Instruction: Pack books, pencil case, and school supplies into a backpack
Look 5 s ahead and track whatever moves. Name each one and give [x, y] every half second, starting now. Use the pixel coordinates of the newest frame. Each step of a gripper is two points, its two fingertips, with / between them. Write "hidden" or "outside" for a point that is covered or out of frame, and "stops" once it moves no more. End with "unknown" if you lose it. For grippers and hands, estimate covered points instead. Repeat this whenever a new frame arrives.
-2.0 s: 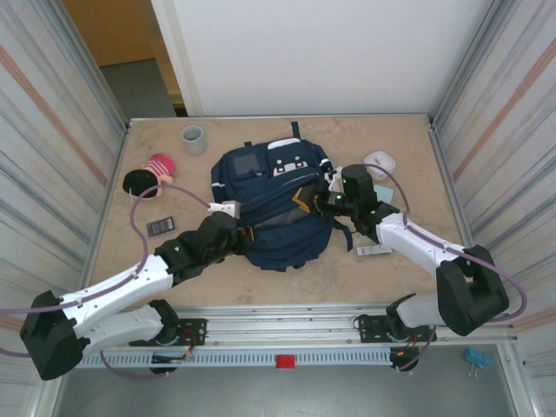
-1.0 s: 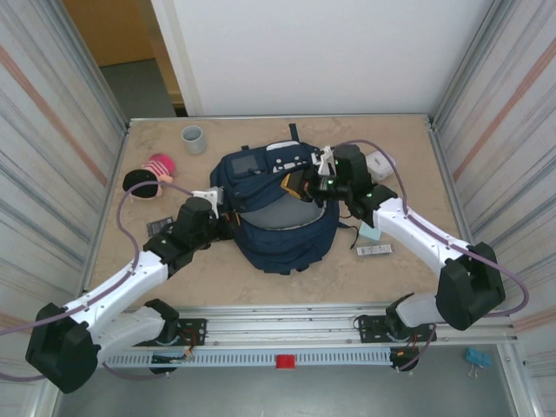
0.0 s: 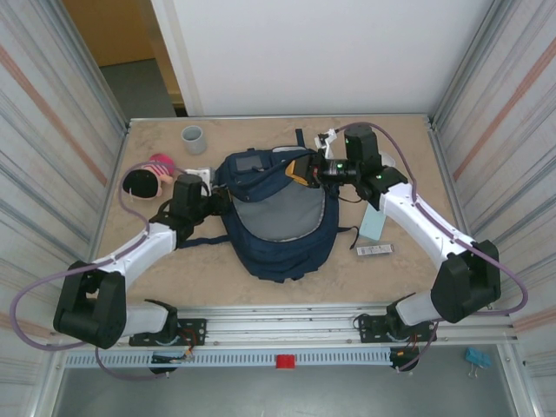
light blue pencil case: [376, 213] [376, 213] [376, 213] [376, 213] [376, 213] [376, 213] [376, 213] [376, 213] [376, 213] [378, 207] [371, 195]
robot's left gripper: [221, 193]/[227, 193] [209, 198]/[227, 192] [208, 216]/[227, 208] [222, 213]/[244, 204] [235, 215]/[257, 207] [239, 210]/[262, 202] [239, 211]/[262, 202] [240, 210]/[262, 201] [240, 209]/[263, 200] [234, 195]/[258, 200] [251, 203]/[261, 228]
robot's right gripper: [287, 169]/[288, 170] [271, 177]/[272, 177] [261, 202]/[273, 210] [310, 197]/[328, 205] [347, 197]/[366, 205] [365, 199]/[386, 205] [371, 206]/[394, 214] [366, 208]/[388, 215] [366, 209]/[387, 216] [368, 205]/[387, 212] [367, 183]/[384, 190]

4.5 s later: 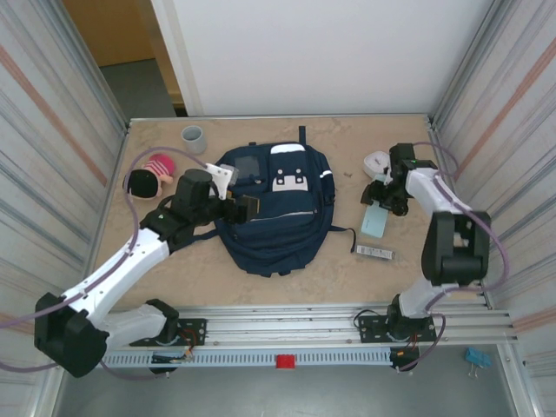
light blue pencil case: [378, 207] [371, 195] [365, 184] [359, 179] [317, 195] [281, 222] [272, 222] [270, 210] [267, 201] stops
robot's left gripper: [233, 194]/[257, 202] [253, 203]/[262, 228] [265, 213]/[271, 237] [269, 209]/[270, 210] [265, 187]/[265, 187] [266, 181]/[266, 182] [265, 176]/[265, 176] [263, 174]/[264, 174] [264, 173]/[265, 173] [262, 169]/[262, 170] [259, 168]/[259, 168]
robot's right gripper: [369, 202]/[387, 208] [366, 184]/[383, 190] [357, 179]/[373, 184] [351, 179]/[368, 179] [312, 193]/[325, 175] [282, 237]/[279, 214] [285, 225]/[280, 204] [287, 222]/[288, 202] [280, 213]/[287, 200] [273, 202]/[285, 190] [278, 210]/[292, 213]

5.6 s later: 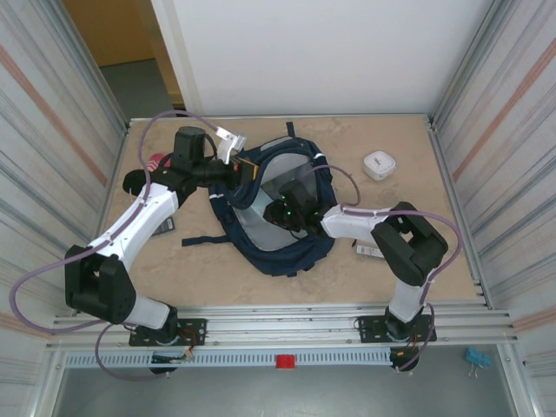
light blue pencil case: [261, 201] [252, 204] [248, 206] [245, 208] [247, 206] stops
small dark gray eraser: [161, 227] [161, 227] [161, 227] [161, 227] [161, 227] [161, 227] [161, 227] [161, 227] [173, 243] stops
robot's right gripper: [267, 212]/[273, 214] [269, 205]/[278, 209] [260, 206]/[265, 208] [254, 208]/[269, 209] [207, 271]/[217, 249] [172, 252]/[182, 228] [159, 237]/[170, 213] [157, 229]/[167, 210] [177, 246]/[180, 236] [176, 258]/[181, 233] [167, 252]/[173, 226]

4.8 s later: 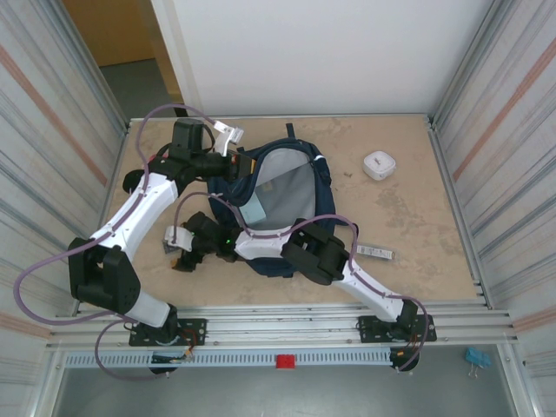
small dark gray eraser: [175, 243] [168, 242] [174, 242] [184, 245] [194, 247] [203, 248] [220, 241] hidden hidden hidden hidden
robot's right gripper: [172, 258]/[178, 232] [167, 248]/[173, 225] [175, 249]/[179, 234] [181, 251]/[186, 237] [196, 254]/[202, 240] [203, 253]/[210, 238] [217, 255]/[224, 239] [260, 219]/[273, 208] [267, 194]/[282, 190] [268, 192]/[289, 188] [268, 197]/[288, 196]

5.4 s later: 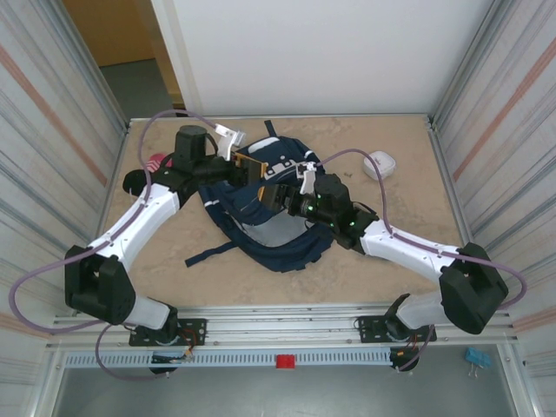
robot's left gripper: [255, 161]/[265, 167] [225, 189]/[239, 197] [214, 205]/[221, 222] [228, 211]/[229, 219] [230, 215]/[230, 216] [232, 218]/[232, 218] [252, 235]/[252, 235] [241, 210]/[246, 228] [242, 201]/[244, 228] [246, 218]/[246, 218] [246, 221]/[246, 221]
robot's right gripper: [261, 188]/[279, 191] [285, 187]/[285, 188] [284, 187]/[285, 188] [284, 188]/[285, 188] [282, 190]/[289, 195] [277, 219]/[278, 220] [275, 213]/[276, 214] [279, 204]/[280, 204] [287, 209]/[288, 209] [295, 195]/[296, 196] [307, 194]/[321, 195]

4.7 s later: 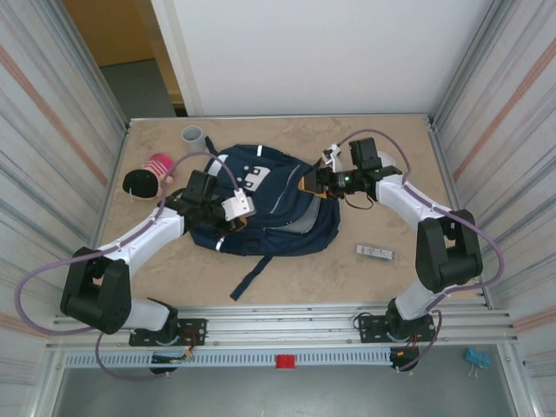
robot's left gripper: [246, 220]/[246, 221] [249, 219]/[249, 219] [254, 219]/[254, 220] [254, 219]/[254, 219] [251, 218]/[251, 218] [223, 205]/[240, 205] [208, 241]/[225, 229] [219, 213]/[235, 200] [232, 240]/[239, 229] [239, 238]/[243, 230] [240, 235]/[240, 234]
robot's right gripper: [300, 185]/[308, 189] [299, 212]/[315, 209] [268, 240]/[284, 235] [276, 225]/[276, 225] [306, 222]/[306, 222] [298, 230]/[298, 230] [285, 243]/[286, 243] [266, 253]/[266, 253] [257, 253]/[258, 252] stops

